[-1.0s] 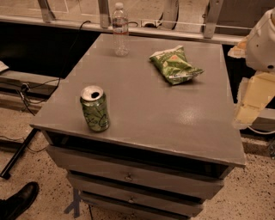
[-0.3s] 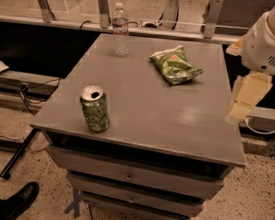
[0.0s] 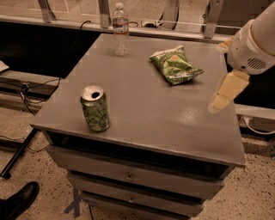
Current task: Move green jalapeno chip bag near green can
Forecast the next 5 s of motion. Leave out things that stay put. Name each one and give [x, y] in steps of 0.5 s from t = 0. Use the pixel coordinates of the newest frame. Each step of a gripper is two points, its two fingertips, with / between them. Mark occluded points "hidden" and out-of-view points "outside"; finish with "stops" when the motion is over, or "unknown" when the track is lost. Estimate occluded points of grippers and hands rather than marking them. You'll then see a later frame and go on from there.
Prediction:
green jalapeno chip bag: [174, 65] [174, 65] [174, 63] [174, 61] [175, 60] [164, 67] [155, 73] [142, 87] [133, 98] [133, 99] [134, 104]
robot gripper: [212, 110]/[217, 48] [190, 97]/[204, 48] [179, 87]/[194, 51] [172, 78]/[184, 56] [171, 69]/[176, 63] [166, 69]/[170, 64] [159, 72]/[162, 67] [149, 84]/[152, 78] [140, 94]/[144, 88] [140, 98]/[143, 91] [145, 107]/[147, 82]

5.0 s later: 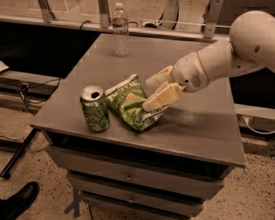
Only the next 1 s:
robot gripper: [145, 107]/[147, 82] [166, 102]/[168, 59] [198, 83]/[199, 39]

